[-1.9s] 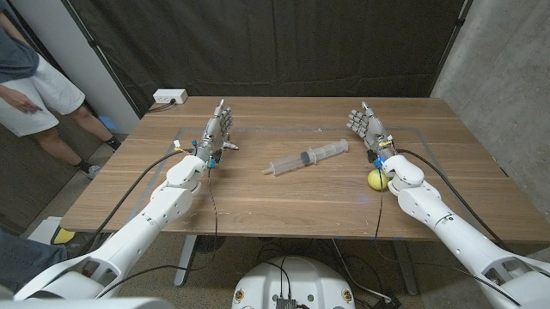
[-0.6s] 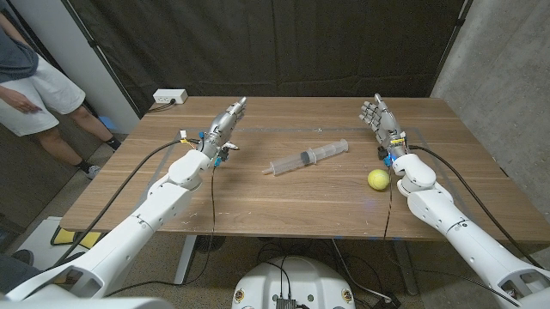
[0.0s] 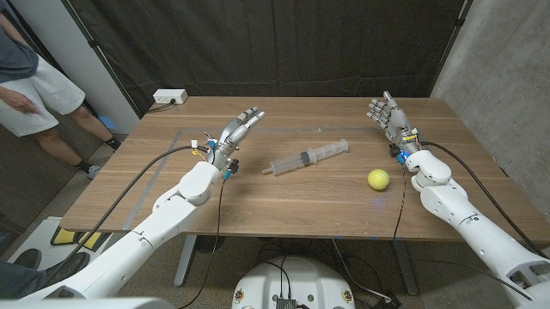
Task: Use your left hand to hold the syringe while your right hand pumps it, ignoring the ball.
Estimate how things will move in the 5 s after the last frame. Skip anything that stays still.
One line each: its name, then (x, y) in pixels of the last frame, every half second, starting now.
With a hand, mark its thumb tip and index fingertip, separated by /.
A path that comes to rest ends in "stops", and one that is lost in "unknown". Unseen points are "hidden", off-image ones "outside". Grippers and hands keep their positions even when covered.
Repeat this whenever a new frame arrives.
left robot hand: (263, 113)/(255, 109) (271, 123)/(258, 113) (275, 132)/(259, 116) (278, 136)/(260, 114) (282, 142)/(269, 117) (286, 148)/(278, 122) (291, 153)/(286, 128) (294, 158)/(290, 133) (297, 161)/(293, 137) (297, 165)/(292, 142) (298, 168)/(292, 147)
right robot hand: (386, 93)/(373, 100) (387, 93)/(373, 101) (382, 97)/(370, 104) (382, 100)/(369, 107) (380, 104)/(368, 111) (380, 107)/(367, 114) (380, 109)/(367, 115) (380, 110)/(367, 116) (381, 111)/(368, 118) (383, 113)/(370, 120) (384, 114)/(371, 121)

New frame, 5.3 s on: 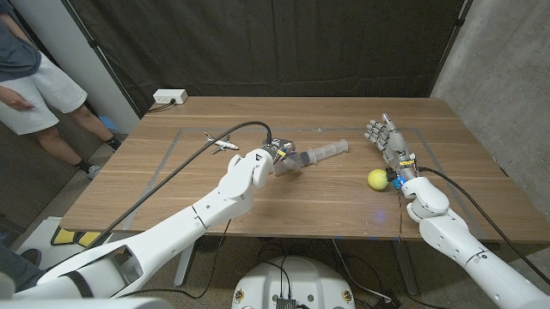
large clear plastic syringe: (307, 158) (307, 158) (308, 157) (304, 153) (298, 147) (294, 138) (292, 129) (291, 123) (293, 122) (297, 121) (300, 121)
left robot hand: (300, 169)/(293, 150) (298, 169)/(292, 152) (297, 166)/(291, 151) (294, 162)/(288, 148) (290, 157)/(283, 144) (284, 149)/(278, 136) (280, 142)/(274, 127) (279, 139)/(272, 123) (280, 138)/(274, 121) (283, 137)/(278, 119) (285, 137)/(281, 119)
right robot hand: (384, 115)/(371, 121) (385, 115)/(371, 121) (383, 114)/(370, 121) (383, 114)/(370, 120) (384, 113)/(370, 119) (382, 108)/(368, 115) (375, 100)/(363, 106) (365, 89)/(356, 95) (356, 80)/(351, 85) (348, 75)/(344, 80) (344, 74)/(340, 78)

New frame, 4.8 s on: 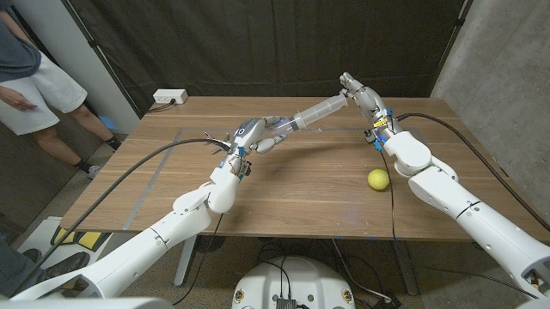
left robot hand: (284, 136)/(280, 118) (287, 137)/(283, 119) (289, 136)/(285, 118) (290, 136)/(287, 119) (292, 136)/(288, 118) (293, 135)/(289, 117) (294, 134)/(290, 116) (296, 133)/(292, 115) (298, 132)/(294, 113) (300, 131)/(296, 112) (303, 131)/(300, 112)
right robot hand: (345, 74)/(341, 78) (341, 74)/(339, 79) (340, 77)/(339, 82) (338, 80)/(337, 84) (336, 80)/(335, 84) (335, 81)/(334, 85) (333, 82)/(333, 85) (332, 84)/(331, 87) (330, 86)/(330, 90) (328, 88)/(328, 92) (324, 91)/(325, 95)

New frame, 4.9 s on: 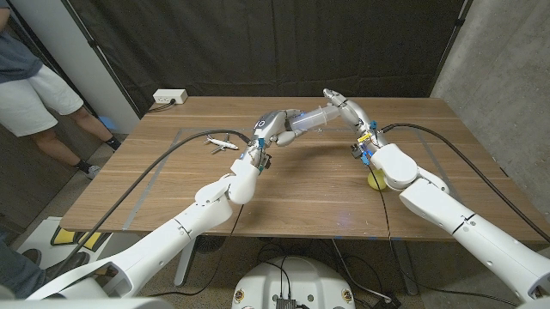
large clear plastic syringe: (303, 122) (302, 123) (300, 123) (299, 124) (297, 125) (296, 125) (289, 121) (283, 120) (276, 119) (274, 122) (271, 134)
left robot hand: (302, 131)/(300, 112) (304, 131)/(302, 112) (306, 131)/(304, 112) (305, 131)/(303, 112) (302, 132)/(300, 113) (297, 133)/(297, 113) (290, 130)/(288, 111) (285, 129)/(282, 109) (279, 127)/(275, 108) (276, 129)/(271, 111) (272, 141)/(268, 123)
right robot hand: (325, 90)/(326, 94) (322, 92)/(323, 97) (319, 95)/(321, 99) (316, 96)/(320, 100) (318, 94)/(321, 98) (326, 89)/(325, 94) (338, 87)/(333, 92) (349, 88)/(339, 94) (360, 89)/(346, 97) stops

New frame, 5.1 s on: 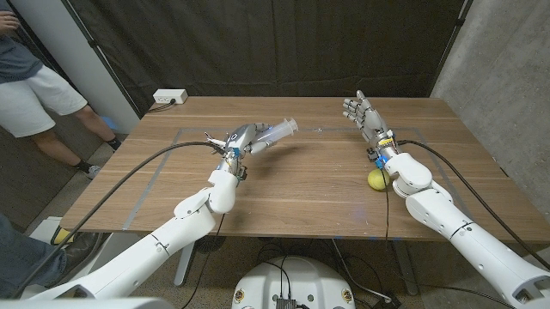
large clear plastic syringe: (270, 137) (268, 144) (268, 151) (269, 156) (270, 160) (270, 160) (270, 160) (271, 155) (273, 155) (274, 160) (274, 161)
left robot hand: (272, 143)/(267, 126) (269, 151)/(265, 134) (270, 158)/(265, 141) (271, 163)/(266, 147) (272, 166)/(267, 150) (272, 166)/(267, 150) (272, 166)/(267, 151) (271, 163)/(266, 148) (272, 161)/(270, 147) (276, 160)/(273, 149) (275, 151)/(270, 138)
right robot hand: (359, 92)/(345, 100) (357, 94)/(344, 102) (357, 96)/(344, 105) (356, 97)/(343, 106) (355, 98)/(343, 108) (354, 100)/(342, 109) (353, 101)/(341, 110) stops

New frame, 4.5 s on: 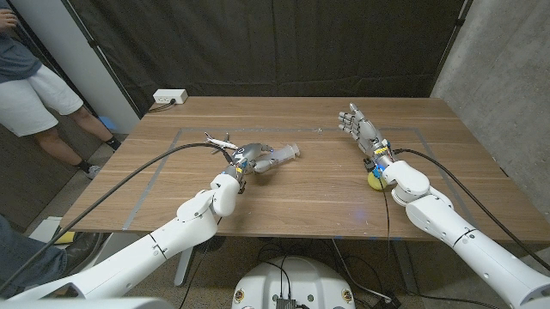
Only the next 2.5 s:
left robot hand: (276, 160)/(273, 149) (275, 151)/(270, 138) (274, 141)/(266, 127) (270, 125)/(264, 115) (267, 114)/(263, 106) (266, 109)/(263, 103)
right robot hand: (352, 105)/(340, 113) (352, 105)/(341, 113) (353, 105)/(342, 113) (360, 103)/(347, 111) (365, 101)/(351, 110) (366, 101)/(352, 110)

